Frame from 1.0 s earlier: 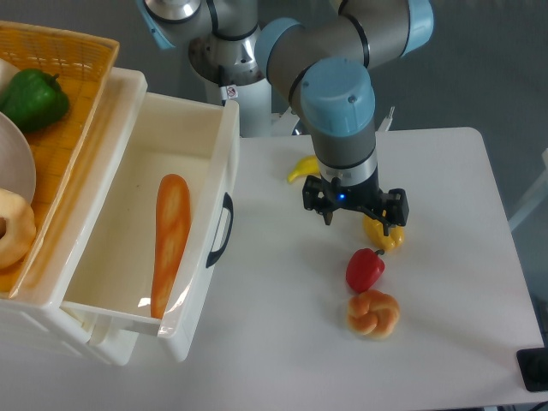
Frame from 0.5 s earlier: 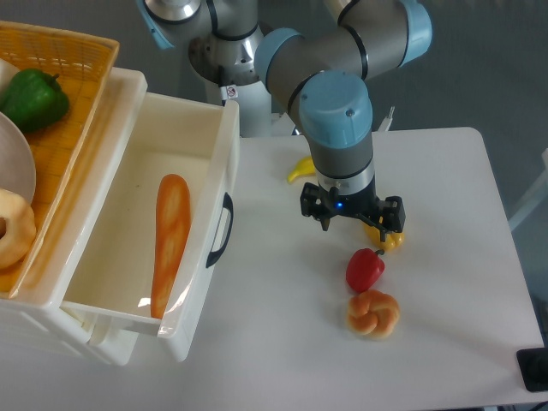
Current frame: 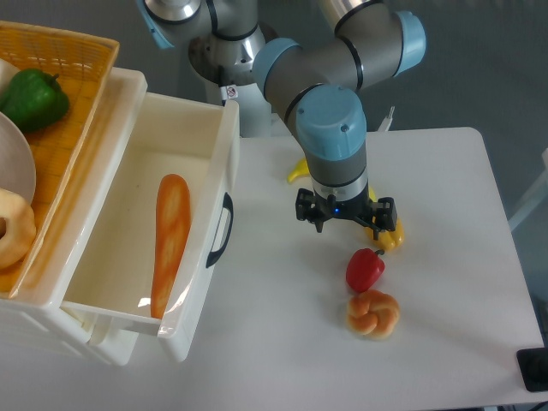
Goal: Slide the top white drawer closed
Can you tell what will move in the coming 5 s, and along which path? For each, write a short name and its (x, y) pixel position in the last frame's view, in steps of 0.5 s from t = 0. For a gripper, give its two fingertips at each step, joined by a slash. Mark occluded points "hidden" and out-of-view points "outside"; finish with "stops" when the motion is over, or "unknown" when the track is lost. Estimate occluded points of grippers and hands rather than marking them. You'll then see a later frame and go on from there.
white drawer with black handle: (154, 222) (154, 222) (154, 222) (154, 222) (154, 222) (154, 222) (153, 222) (146, 220) (136, 218) (126, 217) (116, 215)
orange-brown baguette: (170, 245) (170, 245) (170, 245) (170, 245) (170, 245) (170, 245) (170, 245) (162, 243) (151, 241) (140, 239) (128, 237)
gripper: (374, 234)/(322, 227) (362, 237)/(311, 231) (341, 255)/(292, 247) (323, 266)/(275, 258) (308, 269)/(260, 260) (295, 267)/(247, 258) (292, 267)/(244, 257) (284, 263)/(236, 252) (271, 261)/(223, 250) (260, 262)/(212, 249) (250, 258)/(201, 244)

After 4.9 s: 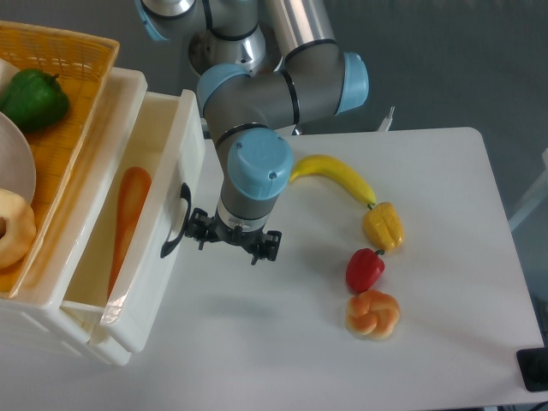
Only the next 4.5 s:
white drawer with black handle: (116, 215) (109, 213) (100, 212) (91, 210) (86, 209) stops
orange-brown baguette: (129, 237) (121, 235) (112, 234) hidden hidden hidden hidden hidden hidden hidden
gripper: (251, 259)/(203, 245) (243, 258)/(195, 244) (233, 257)/(185, 243) (222, 257)/(174, 241) (219, 258)/(170, 241) (218, 258)/(170, 241) (219, 257)/(171, 241) (247, 258)/(197, 244) (307, 255)/(257, 239) (387, 230)/(340, 207)

